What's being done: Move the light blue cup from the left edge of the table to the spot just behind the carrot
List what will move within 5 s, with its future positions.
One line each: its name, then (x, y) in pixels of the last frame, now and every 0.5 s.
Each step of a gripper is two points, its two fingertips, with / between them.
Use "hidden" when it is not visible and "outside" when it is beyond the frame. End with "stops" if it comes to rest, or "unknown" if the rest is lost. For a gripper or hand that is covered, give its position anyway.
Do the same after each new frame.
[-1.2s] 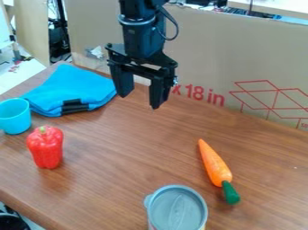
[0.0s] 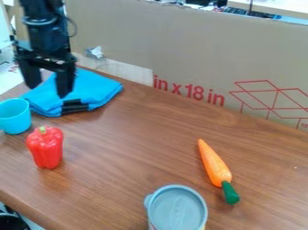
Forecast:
light blue cup: (12, 116) (12, 116) (12, 116) (12, 116) (14, 116) (52, 108) (112, 95) (172, 95) (183, 110) (181, 116) (176, 118)
black robot gripper: (33, 87)/(63, 97) (9, 100)/(38, 107) (1, 109)/(30, 115) (6, 115)/(33, 122) (17, 117)/(37, 126) (60, 111)/(73, 119) (121, 99)/(132, 106) (182, 101)/(191, 107) (192, 118)/(201, 124) (189, 122)/(198, 128) (180, 115)/(195, 122)

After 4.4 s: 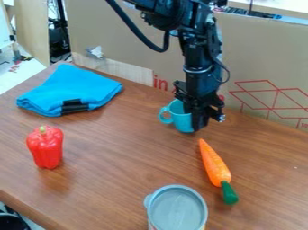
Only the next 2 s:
light blue cup: (182, 116) (177, 118) (172, 120) stops
black robot gripper: (191, 124)/(199, 130) (182, 116)/(196, 124) (173, 109)/(193, 118) (140, 106)/(168, 117) (112, 107)/(145, 120)

